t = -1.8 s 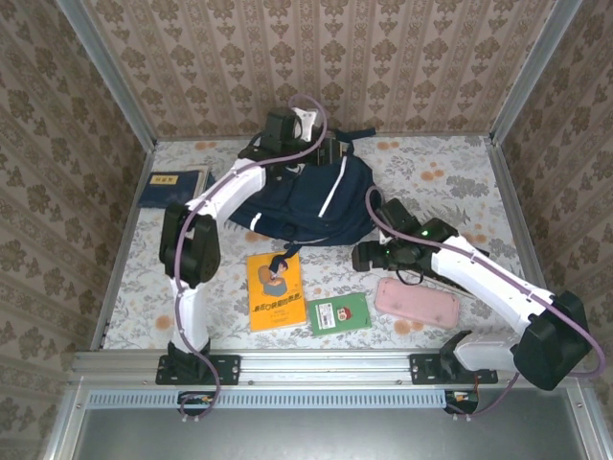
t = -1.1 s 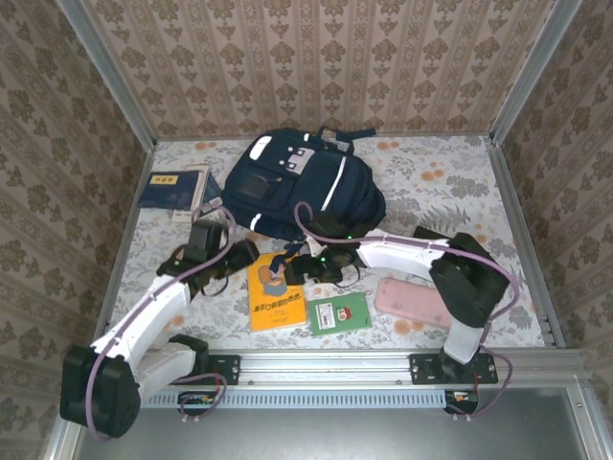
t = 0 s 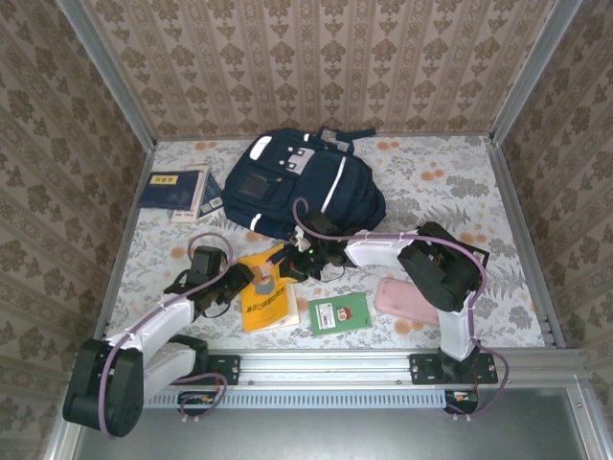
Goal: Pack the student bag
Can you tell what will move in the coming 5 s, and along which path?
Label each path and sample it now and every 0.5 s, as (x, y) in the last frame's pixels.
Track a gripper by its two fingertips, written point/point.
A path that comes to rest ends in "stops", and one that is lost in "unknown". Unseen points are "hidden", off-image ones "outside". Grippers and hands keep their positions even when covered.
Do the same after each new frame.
yellow picture book: (268, 289) (274, 283) (277, 274) (283, 276) (286, 275) (288, 272) (288, 270) (288, 259) (289, 242) (292, 237) (298, 241)
robot's left gripper: (240, 286)/(251, 276) (226, 264)/(242, 250) (243, 267)/(256, 254) (247, 269)/(260, 256) (260, 264)/(270, 249) (270, 264)/(278, 249) (268, 255)/(270, 250) (260, 244)/(262, 241) (264, 216)/(265, 214) (264, 211)/(264, 209) (278, 219)/(281, 211)
robot's right gripper: (278, 279)/(278, 279) (274, 268)/(275, 268) (286, 259)/(286, 259) (296, 266)/(296, 267) (296, 262)/(297, 262) (296, 256)/(297, 257) (302, 259)/(302, 259) (303, 253)/(316, 268) (296, 241)/(312, 258) (295, 229)/(296, 235) (302, 235)/(303, 237)

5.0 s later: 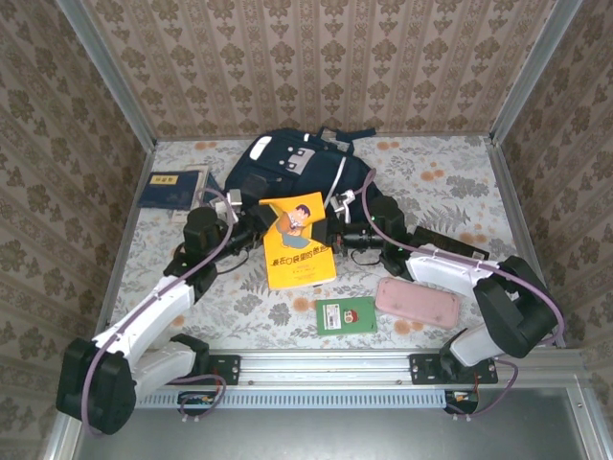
yellow picture book: (298, 241) (294, 228) (290, 204) (295, 193) (325, 198) (361, 205) (398, 213) (406, 216) stops
robot's left gripper: (279, 219)/(281, 211) (273, 209)/(274, 206) (262, 188)/(262, 185) (269, 178)/(269, 175) (270, 178)/(270, 175) (274, 183)/(279, 172) (317, 165)/(332, 163) (335, 180)/(347, 179) (342, 188)/(349, 187) (345, 184)/(345, 184) (327, 149)/(327, 149)
robot's right gripper: (302, 235)/(303, 237) (311, 222)/(316, 235) (345, 215)/(345, 232) (329, 217)/(332, 238) (317, 200)/(317, 207) (353, 198)/(354, 201) (414, 217)/(416, 221) (421, 223)/(423, 226) (419, 227)/(420, 231) (427, 228)/(429, 232) (427, 226)/(430, 229)

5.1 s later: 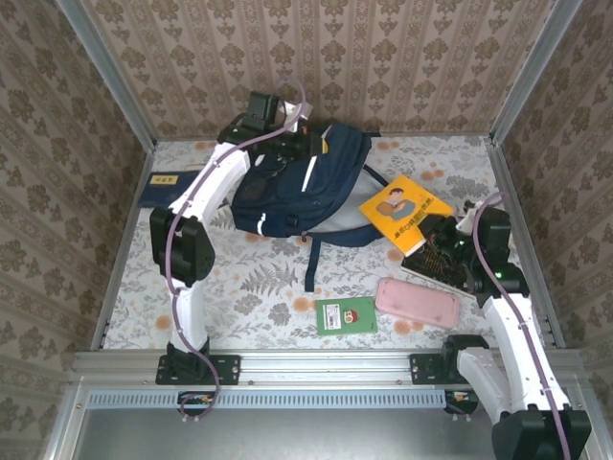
yellow picture book: (406, 214) (370, 203) (328, 195) hidden hidden hidden hidden hidden hidden hidden hidden
navy blue backpack: (310, 188) (315, 188) (320, 186) (317, 182) (313, 188) (311, 198) stops
robot's left gripper: (326, 149)/(326, 149) (325, 148)/(325, 148) (326, 141)/(326, 141) (316, 133)/(316, 133) (316, 142)/(316, 142) (323, 185)/(335, 184) (297, 237)/(309, 234) (309, 290)/(322, 287) (309, 301)/(323, 299) (312, 315)/(327, 312) (316, 315)/(329, 311)
robot's right gripper: (418, 222)/(420, 225) (378, 211)/(379, 214) (327, 195)/(331, 198) (307, 187)/(327, 201) (343, 207)/(371, 218) (357, 253)/(387, 256) (352, 311)/(383, 307) (349, 317)/(379, 317) (357, 323)/(388, 321) (349, 325)/(380, 323) (336, 317)/(363, 320)

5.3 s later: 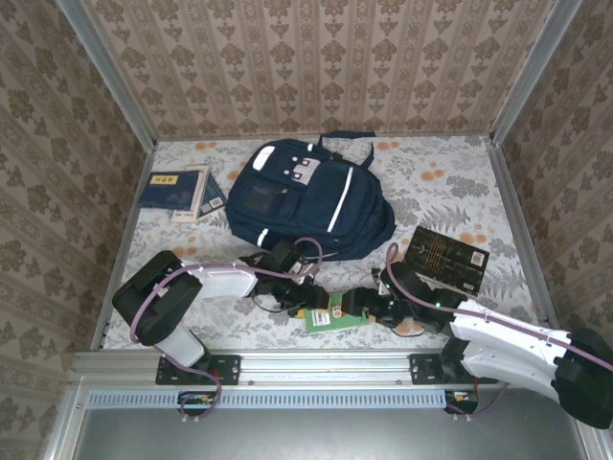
small green book: (336, 311) (333, 311) (335, 306) (338, 299) (339, 293) (340, 289) (342, 285) (345, 277) (344, 261) (341, 241) (342, 229)
robot's left gripper: (316, 315)/(329, 311) (317, 315)/(329, 310) (324, 309)/(332, 306) (328, 294)/(333, 291) (327, 291)/(333, 288) (328, 286)/(332, 283) (318, 290)/(328, 284) (302, 268)/(317, 269) (320, 261)/(333, 283) (315, 240)/(332, 261) (313, 253)/(324, 251)
robot's right gripper: (340, 306)/(363, 314) (341, 307)/(357, 319) (348, 304)/(360, 316) (353, 286)/(366, 298) (353, 286)/(367, 299) (352, 283)/(357, 290) (359, 281)/(360, 283) (359, 272)/(361, 275) (353, 254)/(355, 258) (352, 242)/(354, 247) (356, 232)/(358, 235)

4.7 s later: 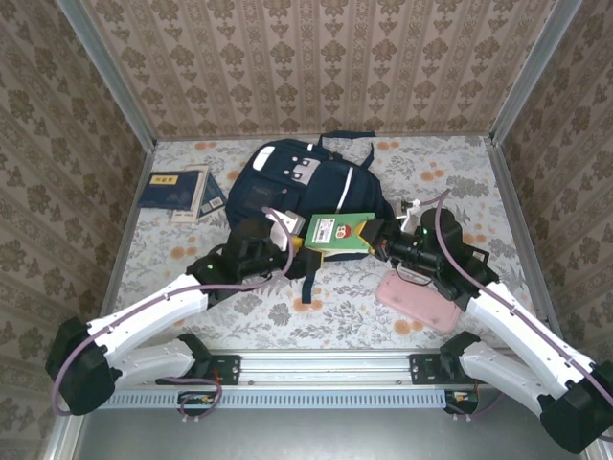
small green book: (340, 233) (343, 227) (346, 221) (350, 216) (347, 214) (344, 213) (342, 217) (347, 221) (371, 218) (416, 223) (413, 223)
robot's left gripper: (306, 242)/(322, 252) (314, 250)/(321, 247) (296, 248)/(304, 233) (324, 240)/(329, 213) (334, 231)/(336, 206) (312, 212)/(313, 199) (311, 208)/(311, 204) (312, 209)/(312, 206) (293, 210)/(301, 195) (323, 176)/(340, 172) (344, 198)/(355, 196)
robot's right gripper: (354, 231)/(356, 235) (358, 230)/(360, 233) (367, 234)/(369, 237) (360, 215)/(361, 219) (351, 210)/(351, 215) (355, 215)/(355, 220) (353, 219)/(353, 223) (346, 220)/(347, 226) (383, 217)/(384, 221) (418, 224)/(420, 228) (411, 228)/(414, 233)

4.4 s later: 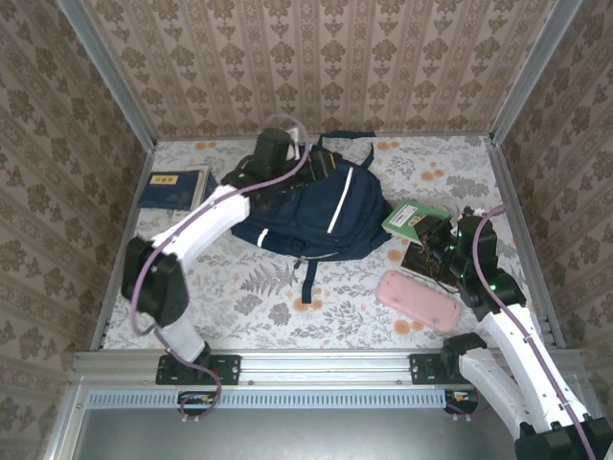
small green book: (417, 222) (414, 223) (411, 224) (408, 225) (415, 221) (379, 199) hidden hidden hidden hidden hidden
navy blue backpack: (310, 200) (310, 200) (310, 200) (310, 200) (311, 200) (313, 187) (310, 183) (310, 183) (310, 182) (319, 194) (310, 202)
robot's left gripper: (313, 169)/(330, 163) (342, 198)/(354, 196) (349, 204)/(358, 203) (348, 201)/(348, 201) (336, 176)/(336, 176) (324, 144)/(324, 144) (313, 133)/(313, 133) (305, 128)/(305, 128) (305, 128)/(305, 128) (312, 143)/(312, 143) (319, 168)/(319, 168)
robot's right gripper: (417, 222)/(420, 226) (411, 228)/(415, 232) (410, 224)/(413, 228) (410, 223)/(413, 227) (416, 221)/(420, 225) (383, 197)/(386, 201) (333, 180)/(336, 183) (327, 195)/(331, 198) (297, 195)/(318, 204) (338, 204)/(369, 212) (407, 256)/(441, 272)

